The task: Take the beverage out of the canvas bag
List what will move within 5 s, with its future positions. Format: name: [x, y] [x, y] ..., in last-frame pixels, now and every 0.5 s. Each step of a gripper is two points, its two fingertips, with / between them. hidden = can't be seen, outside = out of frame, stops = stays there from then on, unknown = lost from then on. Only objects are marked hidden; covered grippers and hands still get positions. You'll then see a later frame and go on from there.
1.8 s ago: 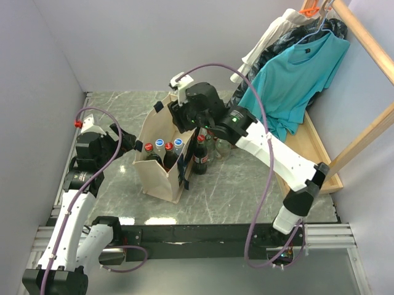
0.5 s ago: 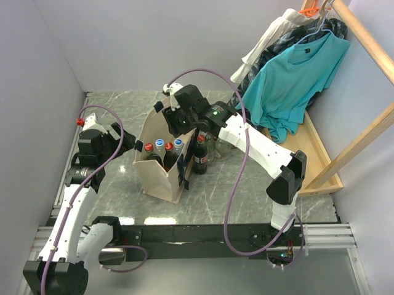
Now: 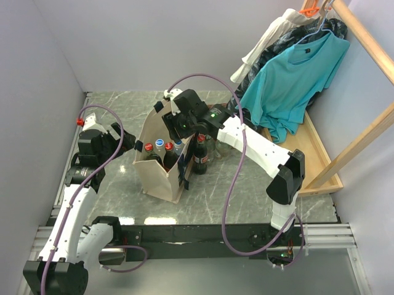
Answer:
clear bottle with blue label: [179, 156] [179, 156] [179, 156] [180, 155] [180, 154] [180, 152] [181, 146] [181, 142] stops
robot's right gripper: [172, 137]/[183, 130] [171, 141]/[182, 135] [172, 142]/[183, 136] [173, 144]/[183, 138] [175, 144]/[181, 140] [175, 142]/[181, 139] [177, 134]/[183, 131] [177, 129]/[183, 126] [176, 129]/[183, 125] [174, 129]/[183, 125] [177, 131]/[186, 127]

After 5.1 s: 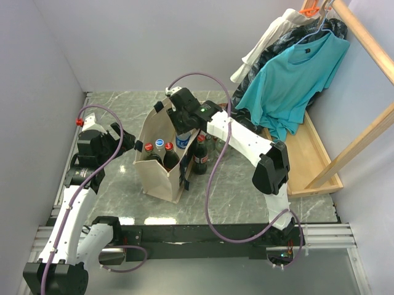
clear bottle with blue label: [182, 140] [182, 140] [182, 140] [182, 140] [182, 140] [182, 140] [182, 140] [181, 134] [181, 129] [182, 124] [184, 120]
robot's right gripper: [178, 130]/[185, 127] [178, 131]/[186, 127] [180, 130]/[186, 126] [178, 132]/[187, 127] [177, 133]/[186, 128] [179, 132]/[185, 129] [179, 132]/[185, 129] [178, 126]/[184, 123] [177, 119]/[184, 116] [179, 116]/[185, 113] [181, 110]/[188, 106]

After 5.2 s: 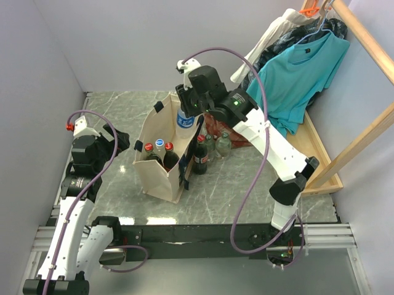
clear bottle with blue label: [185, 119] [185, 119] [187, 117] [189, 116] [195, 115] [204, 115] [216, 122] [230, 133] [228, 146] [225, 152] [220, 156]
robot's left gripper: [109, 144]/[127, 134] [106, 143]/[125, 134] [109, 136]/[130, 131] [113, 136]/[132, 133] [110, 134]/[130, 132] [114, 135]/[134, 133] stops
robot's right gripper: [182, 107]/[189, 104] [182, 106]/[189, 102] [185, 105]/[192, 101] [186, 104]/[194, 100] [193, 100]/[201, 96] [202, 95]/[210, 91] [216, 100]/[225, 96] [228, 116]/[236, 113] [226, 130]/[234, 128] [224, 138]/[231, 136] [219, 141]/[227, 139]

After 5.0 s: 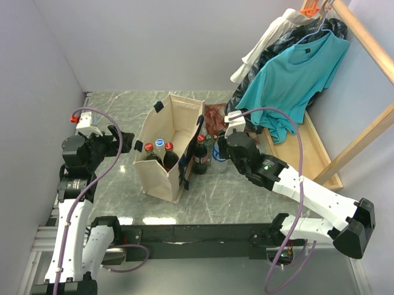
robot's right gripper: [219, 141]/[227, 139] [218, 143]/[225, 141] [215, 144]/[222, 142] [214, 144]/[221, 142] [214, 143]/[220, 142] [213, 144]/[221, 142] [213, 138]/[221, 136] [212, 128]/[221, 126] [195, 111]/[206, 107] [177, 118]/[187, 112] [167, 124]/[177, 117]

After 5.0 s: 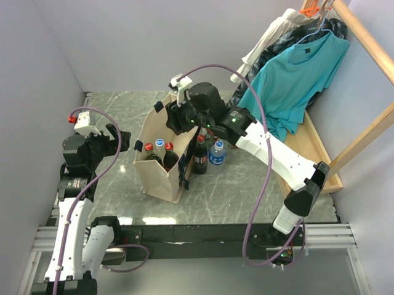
robot's right gripper: [167, 125]/[176, 118] [159, 146]/[168, 136] [161, 147]/[171, 136] [162, 150]/[173, 139] [163, 153]/[173, 142] [163, 153]/[172, 145] [162, 153]/[171, 145] [164, 151]/[169, 146] [165, 150]/[170, 145] [167, 150]/[172, 145] [168, 149]/[173, 144]

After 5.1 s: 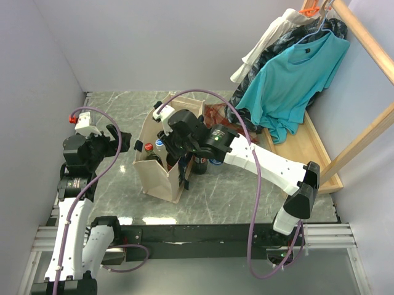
cola bottle with red cap: [173, 162] [173, 160] [173, 157] [174, 155] [175, 150] [175, 145] [176, 140] [178, 137] [181, 134] [187, 127] [216, 126]
robot's right gripper: [168, 148]/[173, 143] [166, 144]/[171, 139] [166, 143]/[171, 138] [167, 141]/[172, 135] [165, 134]/[171, 128] [165, 128]/[171, 122] [168, 122]/[174, 116] [171, 117]/[177, 111] [172, 116]/[178, 109] [178, 105]/[185, 98] [203, 94]/[211, 88]

